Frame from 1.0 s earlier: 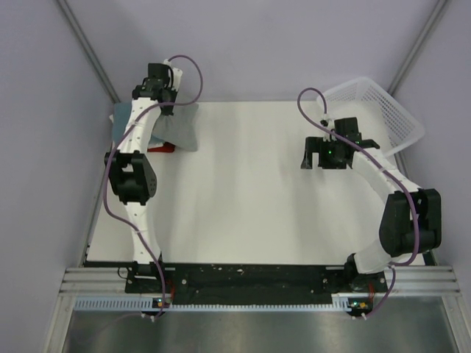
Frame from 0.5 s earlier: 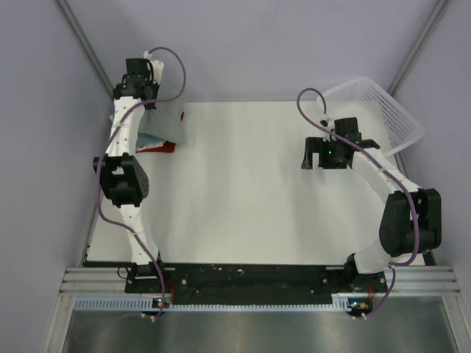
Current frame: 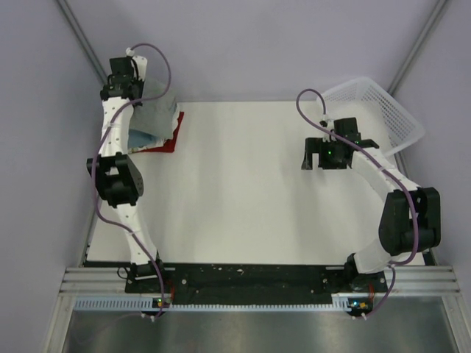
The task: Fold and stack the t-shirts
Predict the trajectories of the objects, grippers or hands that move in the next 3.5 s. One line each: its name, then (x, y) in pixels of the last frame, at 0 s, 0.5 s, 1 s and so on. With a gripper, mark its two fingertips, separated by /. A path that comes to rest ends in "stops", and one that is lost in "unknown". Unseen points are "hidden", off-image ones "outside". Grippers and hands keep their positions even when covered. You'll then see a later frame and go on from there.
robot's left gripper: (132, 101)/(132, 101) (117, 114)/(132, 117) (132, 102)/(146, 106) (162, 120)/(167, 122) (174, 134)/(174, 134) (166, 124)/(183, 133) (168, 149)/(190, 159) (154, 180)/(177, 182)
robot's right gripper: (303, 168)/(326, 167) (303, 169)/(326, 168) (303, 170)/(325, 169) (302, 172)/(325, 171) (302, 172)/(325, 171) (302, 172)/(324, 171) (305, 169)/(329, 168) (316, 178)/(341, 178)

